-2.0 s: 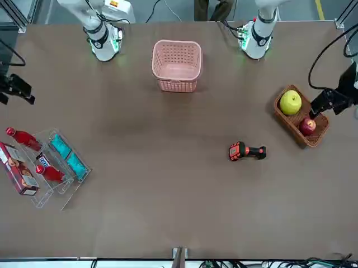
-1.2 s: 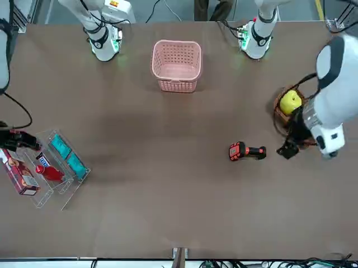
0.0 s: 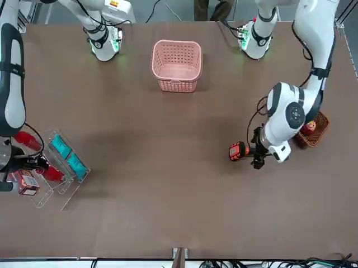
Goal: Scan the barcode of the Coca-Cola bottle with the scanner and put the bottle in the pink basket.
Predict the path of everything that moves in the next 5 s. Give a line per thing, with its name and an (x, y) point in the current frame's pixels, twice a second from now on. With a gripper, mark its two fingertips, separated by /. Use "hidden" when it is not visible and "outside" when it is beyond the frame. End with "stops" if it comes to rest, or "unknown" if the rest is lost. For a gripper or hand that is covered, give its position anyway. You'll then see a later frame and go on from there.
red Coca-Cola bottle: (52, 174) (52, 174) (52, 174) (52, 174) (52, 174) (49, 168) (60, 147) (96, 137) (139, 135) (168, 130) (176, 134)
orange and black barcode scanner: (246, 151) (246, 151) (246, 151) (246, 152) (246, 154) (246, 157) (245, 160) (245, 167) (229, 164) (218, 160) (209, 156)
left gripper: (46, 170)/(48, 164) (47, 171)/(48, 165) (47, 172)/(49, 165) (47, 172)/(48, 166) (44, 171)/(46, 166) (39, 165)/(41, 160) (50, 144)/(52, 139) (89, 134)/(91, 129) (134, 131)/(138, 127) (161, 126)/(164, 122) (167, 128)/(170, 124)
right gripper: (251, 156)/(251, 147) (251, 156)/(250, 147) (250, 156)/(250, 147) (249, 156)/(249, 148) (248, 158)/(249, 150) (246, 161)/(248, 155) (246, 164)/(247, 158) (247, 170)/(247, 164) (232, 167)/(233, 160) (221, 163)/(222, 157) (212, 159)/(214, 152)

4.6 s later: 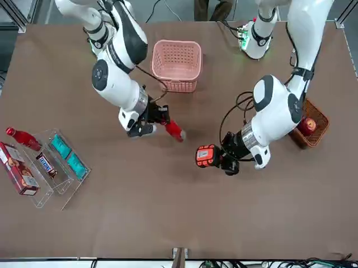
red Coca-Cola bottle: (174, 130) (176, 135) (173, 141) (175, 141) (179, 145) (179, 146) (179, 147) (178, 148) (175, 137) (168, 108) (173, 65)
orange and black barcode scanner: (215, 159) (207, 155) (210, 155) (211, 155) (211, 155) (211, 155) (211, 155) (211, 155) (213, 155) (219, 155) (242, 160)
left gripper: (166, 125)/(169, 121) (167, 129)/(170, 125) (163, 136)/(165, 132) (164, 137)/(167, 132) (168, 140)/(171, 136) (169, 141)/(172, 136) (169, 142)/(172, 137) (167, 143)/(170, 139) (164, 133)/(167, 128) (160, 104)/(163, 100) (169, 56)/(174, 55)
right gripper: (219, 162)/(220, 156) (210, 158)/(212, 151) (213, 159)/(215, 152) (214, 159)/(216, 152) (214, 159)/(216, 152) (214, 159)/(216, 152) (214, 159)/(216, 152) (214, 159)/(216, 152) (216, 159)/(218, 152) (222, 159)/(224, 152) (244, 163)/(246, 156)

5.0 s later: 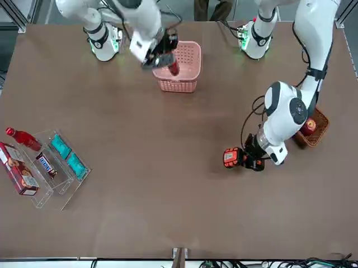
red Coca-Cola bottle: (173, 65) (183, 43) (186, 66) (182, 72) stops
orange and black barcode scanner: (242, 160) (248, 159) stops
left gripper: (169, 56)/(174, 55) (181, 32)/(186, 31) (184, 58)/(189, 57) (179, 64)/(184, 64) (178, 65)/(184, 65) (176, 66)/(184, 66) (172, 69)/(182, 67) (146, 85)/(150, 79) (80, 108)/(82, 101) (42, 102)/(44, 95) (35, 103)/(37, 97)
right gripper: (244, 163)/(246, 156) (251, 162)/(252, 155) (251, 162)/(252, 155) (252, 163)/(252, 156) (253, 164)/(253, 157) (254, 165)/(254, 156) (263, 166)/(263, 157) (298, 170)/(297, 162) (320, 161)/(317, 155) (328, 140)/(326, 135) (321, 131)/(319, 126)

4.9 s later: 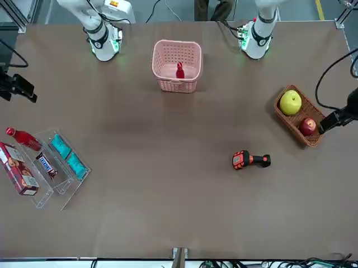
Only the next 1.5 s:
right gripper: (321, 134)/(319, 128) (319, 120)/(317, 114) (319, 114)/(317, 109) (319, 114)/(317, 108)

